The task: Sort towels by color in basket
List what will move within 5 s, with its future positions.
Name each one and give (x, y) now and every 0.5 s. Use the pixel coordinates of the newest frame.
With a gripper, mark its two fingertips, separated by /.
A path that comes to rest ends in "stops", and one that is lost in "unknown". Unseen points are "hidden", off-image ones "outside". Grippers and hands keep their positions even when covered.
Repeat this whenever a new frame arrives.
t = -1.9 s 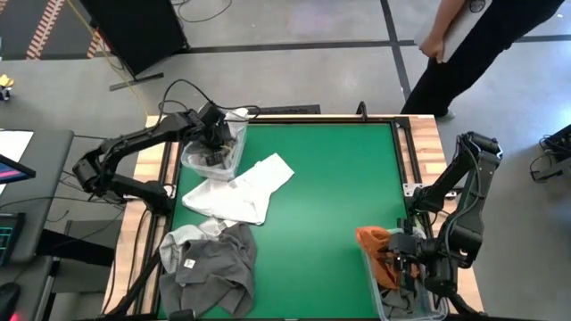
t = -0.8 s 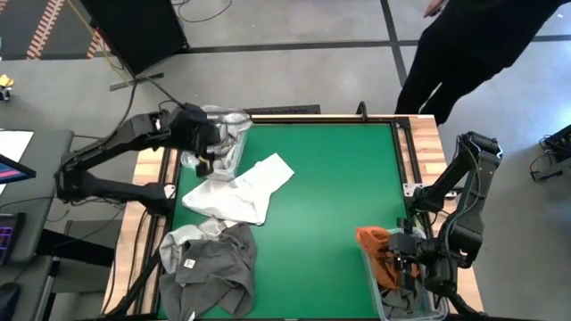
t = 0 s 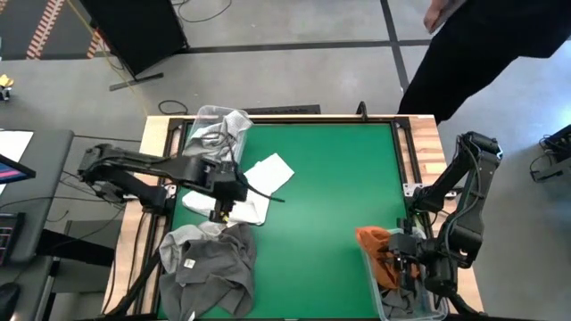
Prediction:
white towel: (241, 191) (241, 191) (241, 191) (241, 191) (241, 191) (242, 191) (244, 191) (247, 192) (253, 190) (254, 175) (247, 140)
clear basket for light towels: (215, 144) (215, 144) (215, 144) (214, 141) (211, 142) (211, 142) (211, 142) (212, 143) (225, 144) (232, 146) (232, 146)
off-white towel: (217, 143) (217, 143) (217, 142) (216, 140) (213, 139) (213, 139) (213, 139) (213, 139) (226, 141) (234, 144) (235, 147)
robot's left gripper: (239, 190)/(236, 202) (239, 195)/(236, 206) (239, 192)/(237, 203) (241, 197)/(237, 211) (243, 203)/(238, 218) (246, 199)/(238, 212) (246, 200)/(240, 210) (252, 205)/(252, 205) (263, 182)/(263, 182) (255, 189)/(255, 189) (247, 131)/(247, 131)

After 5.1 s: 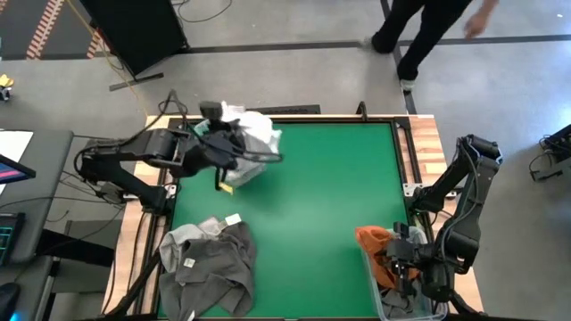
white towel: (246, 133) (228, 127) (230, 131) (232, 138) stops
robot's left gripper: (240, 120)/(240, 120) (217, 104)/(217, 104) (229, 115)/(229, 115) (235, 138)/(235, 138) (236, 148)/(237, 149) (236, 143)/(239, 150) (227, 134)/(231, 146) (222, 189)/(220, 204) (228, 237)/(224, 251) (233, 252)/(228, 266) (232, 266)/(226, 284)

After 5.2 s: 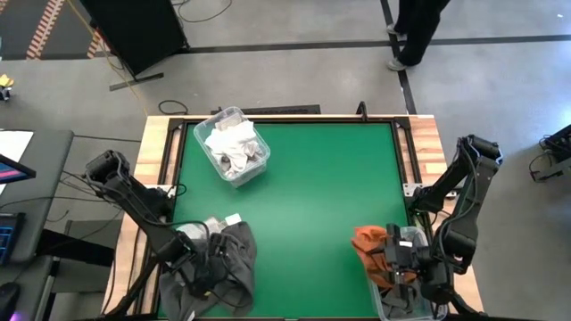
large dark gray cloth: (212, 275) (233, 266) (255, 257) (276, 248) (286, 221) (297, 197) (302, 191) (297, 194) (294, 196) stops
light gray towel with tag: (194, 242) (210, 237) (227, 233) (244, 229) (263, 225) (280, 222) stops
robot's left gripper: (231, 264)/(225, 281) (238, 264)/(232, 280) (258, 267)/(257, 270) (287, 246)/(286, 247) (296, 216)/(296, 217) (298, 183)/(298, 184) (311, 167)/(310, 168) (302, 179)/(301, 183) (293, 183)/(288, 201) (257, 184)/(253, 204) (250, 192)/(245, 211)
robot's right gripper: (367, 271)/(366, 254) (366, 276)/(363, 258) (359, 272)/(356, 254) (352, 269)/(350, 251) (345, 262)/(343, 244) (342, 257)/(341, 239) (334, 241)/(335, 223) (329, 220)/(333, 204) (314, 214)/(316, 199) (298, 202)/(300, 185) (298, 208)/(300, 187)

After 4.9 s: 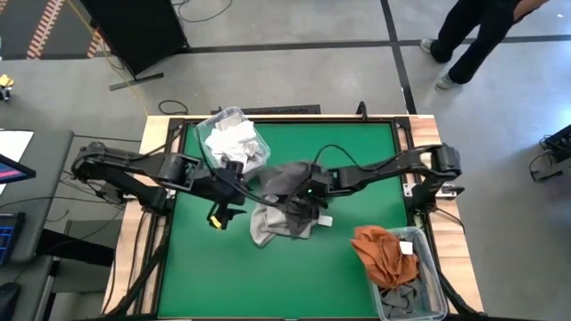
large dark gray cloth: (291, 195) (290, 195) (290, 195) (301, 197) (312, 200) (335, 214) (369, 226) (389, 226) (395, 235) (396, 247) (394, 257)
robot's left gripper: (252, 191)/(247, 210) (247, 196)/(243, 214) (249, 202)/(245, 220) (251, 204)/(246, 222) (252, 204)/(247, 223) (256, 208)/(251, 226) (264, 209)/(260, 227) (293, 217)/(289, 236) (348, 220)/(343, 240) (385, 263)/(374, 282) (391, 267)/(379, 286)
robot's right gripper: (297, 205)/(299, 185) (300, 209)/(301, 191) (301, 199)/(301, 198) (302, 189)/(302, 188) (315, 195)/(315, 194) (355, 201)/(355, 199) (399, 210)/(399, 207) (431, 210)/(429, 207) (428, 220)/(427, 217) (427, 226)/(425, 224) (415, 229)/(414, 227)

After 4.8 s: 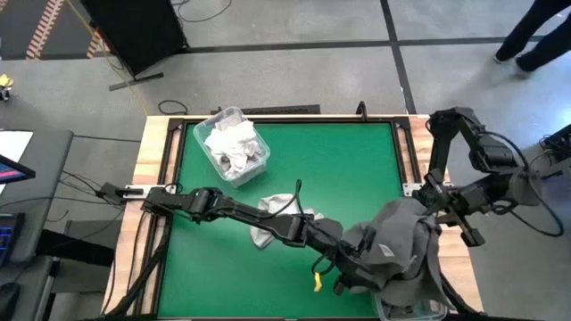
large dark gray cloth: (397, 253) (390, 261) (388, 264) (386, 268) (380, 268) (377, 268) (377, 268) (377, 268) (377, 269) (384, 269) (389, 271)
robot's left gripper: (393, 268)/(381, 288) (386, 268)/(374, 287) (383, 263)/(372, 281) (367, 243)/(357, 262) (343, 247)/(335, 263) (341, 227)/(337, 244) (348, 234)/(341, 249) (349, 256)/(345, 262) (348, 263)/(348, 263) (367, 267)/(367, 267) (381, 265)/(381, 265)
robot's right gripper: (421, 227)/(419, 225) (407, 232)/(406, 230) (409, 267)/(408, 265) (393, 287)/(393, 285) (390, 291)/(389, 288) (388, 291)/(388, 288) (387, 290)/(387, 287) (386, 287)/(386, 285) (388, 284)/(388, 278) (393, 289)/(391, 273) (407, 284)/(401, 268)

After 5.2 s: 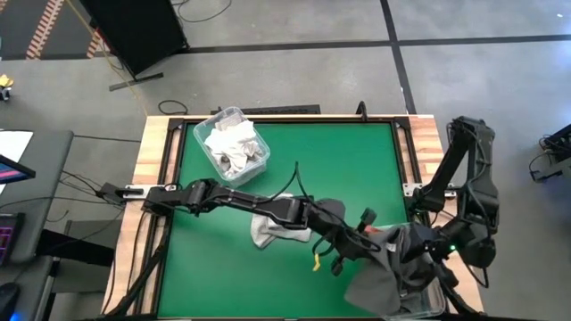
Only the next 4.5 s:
large dark gray cloth: (391, 271) (392, 268) (393, 266) (393, 267) (392, 269) (393, 276) (397, 281) (396, 281) stops
robot's left gripper: (384, 261)/(384, 261) (390, 258)/(390, 258) (386, 259)/(386, 259) (383, 260)/(383, 260) (385, 258)/(383, 261) (376, 248)/(369, 258) (333, 229)/(326, 241) (295, 223)/(289, 234) (286, 220)/(281, 230) (288, 229)/(287, 230)
robot's right gripper: (410, 278)/(403, 263) (407, 270)/(401, 254) (391, 254)/(387, 237) (374, 248)/(372, 231) (377, 245)/(377, 245) (405, 272)/(405, 271) (401, 278)/(401, 278) (403, 281)/(403, 276) (408, 287)/(407, 271) (407, 285)/(406, 269)

